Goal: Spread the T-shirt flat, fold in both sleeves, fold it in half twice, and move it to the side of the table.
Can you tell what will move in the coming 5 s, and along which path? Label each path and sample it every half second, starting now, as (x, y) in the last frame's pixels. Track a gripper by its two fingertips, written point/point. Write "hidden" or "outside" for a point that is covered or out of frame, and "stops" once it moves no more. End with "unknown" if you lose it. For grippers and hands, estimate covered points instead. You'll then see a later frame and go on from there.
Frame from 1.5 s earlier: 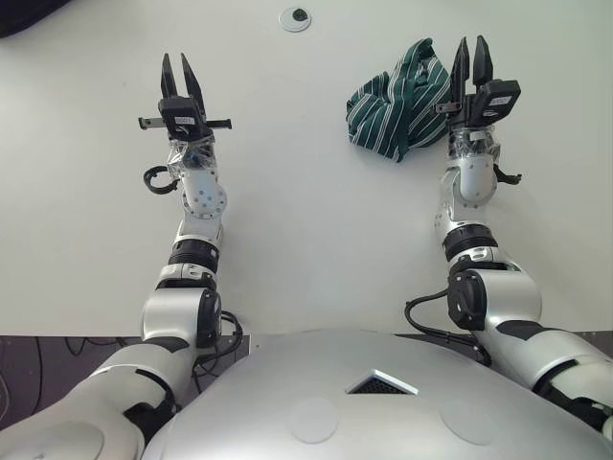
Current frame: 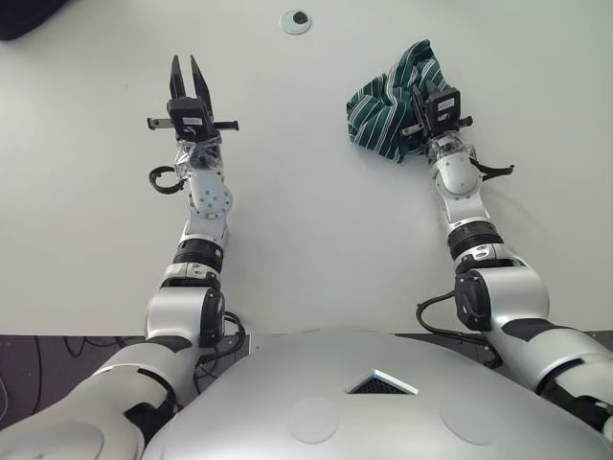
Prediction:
green striped T-shirt: (401, 105) (384, 144) (367, 182) (360, 203) (353, 223) (349, 236) (349, 236) (351, 235) (353, 233) (343, 229) (323, 223)
left gripper: (176, 55)/(191, 55) (268, 107)/(279, 116) (360, 160)/(368, 178) (323, 163)/(330, 178) (285, 165)/(293, 178) (268, 189)/(277, 203) (283, 244)/(295, 265) (291, 257)/(300, 274) (296, 260)/(300, 269) (278, 232)/(281, 239) (245, 185)/(248, 192)
right gripper: (413, 84)/(427, 80) (411, 89)/(423, 80) (409, 94)/(419, 80) (401, 127)/(407, 112) (392, 160)/(396, 144) (388, 178)/(391, 162) (390, 176)/(394, 160) (391, 176)/(395, 159) (392, 177)/(395, 160) (384, 184)/(388, 164) (370, 195)/(376, 171)

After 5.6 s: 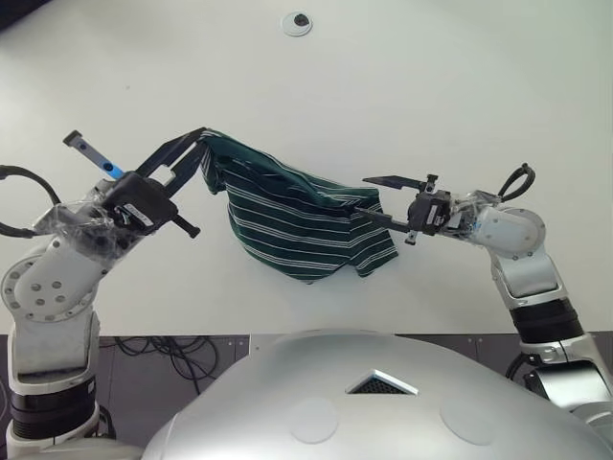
green striped T-shirt: (300, 216) (300, 210) (293, 158) (303, 67) (295, 13) (297, 74) (304, 162) (313, 216) (313, 216) (313, 217) (310, 222)
left gripper: (205, 127)/(208, 137) (203, 123)/(206, 134) (180, 70)/(183, 82) outside outside outside (246, 301)/(246, 307) (257, 331)/(257, 335) (236, 265)/(243, 280) (205, 207)/(214, 224) (175, 240)/(182, 258)
right gripper: (354, 209)/(362, 179) (360, 179)/(361, 166) (381, 86)/(384, 77) outside outside outside (395, 284)/(395, 277) (407, 304)/(407, 297) (406, 261)/(408, 245) (412, 224)/(417, 206) (426, 242)/(430, 223)

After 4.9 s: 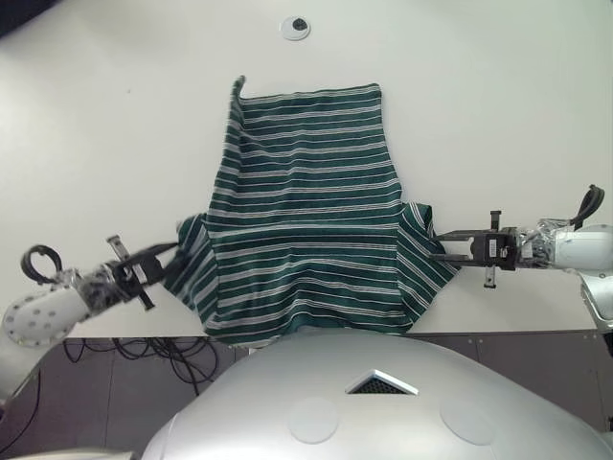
green striped T-shirt: (310, 220) (306, 226) (313, 214) (338, 182) (338, 182) (341, 181) (346, 178) (349, 177) (349, 177) (345, 177) (339, 175)
left gripper: (180, 242)/(187, 261) (152, 231)/(162, 245) (175, 212)/(185, 226) (188, 221)/(199, 231) (204, 230)/(213, 236) (230, 216)/(235, 221) (275, 206)/(281, 212) (284, 213)/(293, 224) (255, 228)/(264, 245) (262, 265)/(264, 281) (280, 273)/(276, 289)
right gripper: (428, 256)/(432, 238) (417, 186)/(423, 165) (341, 119)/(348, 103) (372, 65)/(383, 53) (397, 36)/(421, 28) (453, 160)/(465, 147) (474, 210)/(483, 203) (485, 221)/(492, 214) (476, 227)/(481, 221) (444, 225)/(449, 219) (404, 235)/(407, 224)

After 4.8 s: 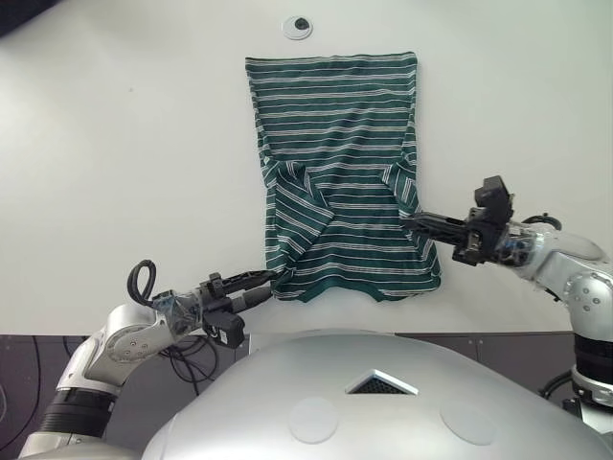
green striped T-shirt: (340, 175) (339, 175) (337, 174) (336, 186) (334, 218) (328, 187) (322, 156) (303, 162) (285, 175) stops
left gripper: (280, 272)/(276, 289) (280, 274)/(277, 287) (280, 277)/(277, 285) (276, 293)/(274, 299) (265, 330)/(264, 337) (241, 216)/(245, 225) (216, 103)/(226, 112) (251, 72)/(259, 81) (281, 49)/(284, 61) (254, 154)/(259, 175) (259, 243)/(262, 266)
right gripper: (402, 224)/(407, 218) (406, 251)/(408, 234) (410, 277)/(409, 251) (422, 300)/(419, 274) (446, 315)/(443, 307) (426, 214)/(430, 203) (405, 113)/(416, 100) (336, 158)/(341, 139) (293, 208)/(294, 185) (370, 222)/(375, 194) (373, 241)/(373, 208)

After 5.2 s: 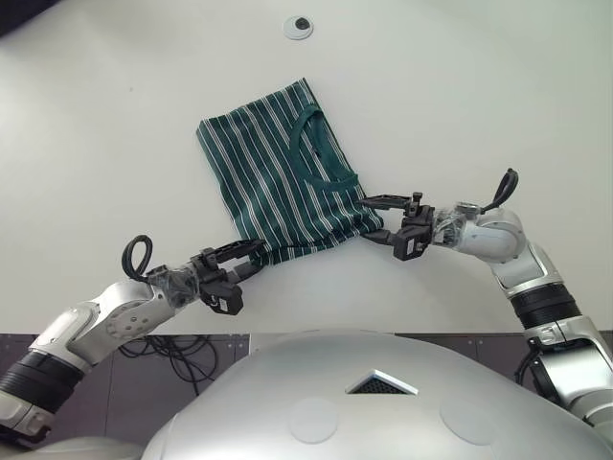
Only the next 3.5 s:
green striped T-shirt: (286, 177) (286, 176) (305, 236) (306, 242) (300, 231) (312, 206) (352, 162) (391, 117)
left gripper: (265, 241)/(264, 264) (268, 245)/(267, 254) (261, 301)/(262, 310) (231, 249)/(238, 258) (196, 168)/(209, 176) (173, 108)/(191, 115) (171, 82)/(191, 87) (168, 56)/(191, 58)
right gripper: (361, 234)/(357, 201) (359, 230)/(356, 219) (388, 285)/(389, 275) (362, 268)/(364, 256) (320, 230)/(321, 216) (310, 186)/(314, 172) (349, 133)/(358, 121) (388, 80)/(403, 71)

